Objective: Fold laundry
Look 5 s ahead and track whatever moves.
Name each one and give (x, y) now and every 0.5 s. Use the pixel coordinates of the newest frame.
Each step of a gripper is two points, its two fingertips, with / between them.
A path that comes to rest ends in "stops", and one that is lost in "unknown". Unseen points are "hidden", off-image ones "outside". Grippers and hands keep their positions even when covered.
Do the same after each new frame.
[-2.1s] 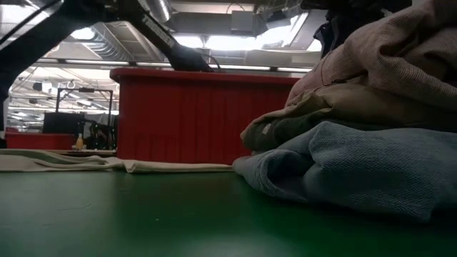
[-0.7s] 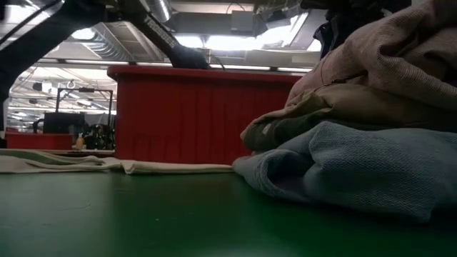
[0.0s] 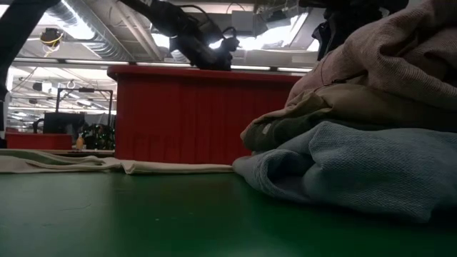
white garment with tag: hidden hidden (230, 18) (201, 7) (166, 3) (137, 41) (165, 111) (161, 141) (160, 149) stops
robot's left gripper: (241, 91)/(241, 91) (246, 66)/(246, 66) outside outside outside outside (187, 78)/(188, 75) (197, 97)/(204, 89) (175, 63)/(174, 38) (101, 94)/(100, 80) (85, 157)/(89, 146)
robot's right gripper: (322, 74)/(317, 76) (322, 74)/(316, 77) (322, 74)/(316, 76) (321, 74)/(316, 76) (321, 74)/(316, 76) (288, 30)/(286, 44) (323, 29)/(311, 49) (339, 39)/(323, 59) stops

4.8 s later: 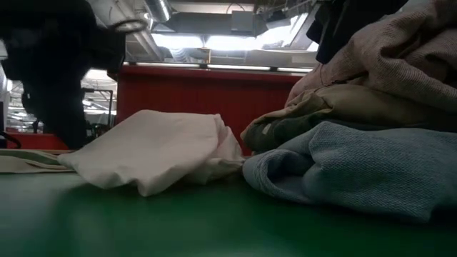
white garment with tag: (161, 150) (163, 142) (170, 125) (191, 104) (207, 101) (206, 99) (204, 99) (203, 99) (204, 99) (217, 101) (217, 101)
robot's left gripper: (77, 147)/(80, 138) (84, 161)/(88, 145) (172, 29)/(172, 27) (223, 6)/(223, 5) (241, 3)/(241, 3) outside outside outside outside (202, 48)/(200, 30) (134, 84)/(126, 67)
robot's right gripper: (338, 38)/(322, 58) (338, 38)/(322, 58) outside/(294, 24) outside outside/(248, 15) (250, 17)/(256, 28) (254, 26)/(261, 34) (257, 29)/(258, 30) (258, 17)/(258, 17) (265, 10)/(265, 10) (265, 10)/(265, 10)

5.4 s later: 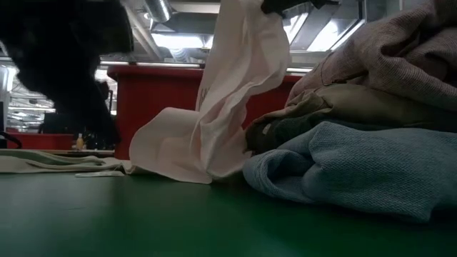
white garment with tag: (217, 101) (217, 101) (218, 100) (218, 99) (215, 95) (255, 54) (317, 12) (334, 17) (350, 23) (358, 31) (361, 42)
robot's left gripper: (118, 140)/(113, 132) (129, 179)/(136, 176) (140, 170)/(151, 164) (151, 166)/(161, 161) (135, 159)/(135, 159) outside outside outside outside outside (239, 47)/(239, 47)
robot's right gripper: (265, 10)/(265, 10) (265, 10)/(265, 10) (265, 10)/(265, 10) (265, 10)/(265, 10) outside outside outside outside outside outside outside

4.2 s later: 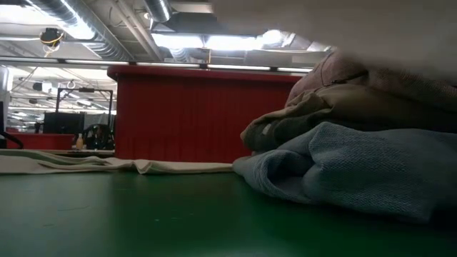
white garment with tag: (357, 25) (359, 36) (362, 46) (364, 57) (364, 61) (364, 64) (363, 64) stops
robot's left gripper: outside (227, 11)/(227, 11) (238, 70)/(238, 70) (238, 84)/(240, 81) (235, 85)/(242, 76) (235, 83)/(242, 74) (235, 83)/(241, 74) (235, 82)/(241, 74) (235, 82)/(241, 74) (235, 82)/(241, 74) (233, 78)/(236, 67)
robot's right gripper: outside outside outside outside outside outside outside outside outside outside (432, 57)/(432, 57)

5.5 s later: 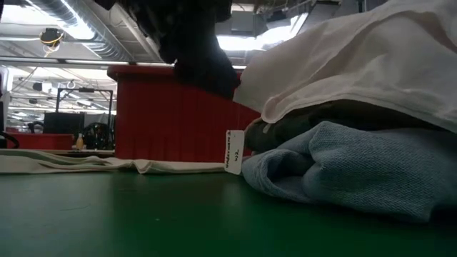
white garment with tag: (361, 61) (361, 61) (360, 64) (357, 67) (354, 71) stops
robot's left gripper: (235, 96)/(239, 83) (249, 97)/(254, 87) (215, 127)/(215, 126) (217, 127)/(221, 123) (215, 128)/(223, 122) stops
robot's right gripper: (436, 57)/(435, 57) (436, 56)/(435, 56) (439, 56)/(438, 56) (438, 56)/(437, 56) (433, 56)/(429, 57) outside outside outside outside outside outside

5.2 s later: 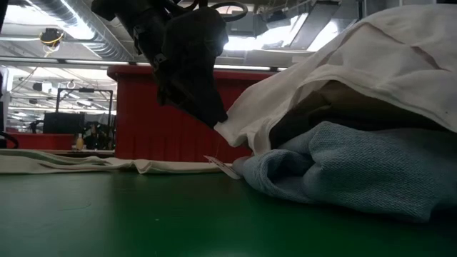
white garment with tag: (353, 71) (353, 73) (353, 76) (353, 80) (353, 80) (352, 76) (352, 73) (352, 73) (349, 70) (343, 64) (336, 57)
robot's left gripper: (217, 127)/(224, 121) (217, 127)/(224, 121) (217, 127)/(225, 120) (222, 124)/(229, 117) (216, 122)/(219, 112) (201, 104)/(198, 88) outside (307, 11)/outside (321, 24)/outside (322, 23)/outside (327, 4)/outside

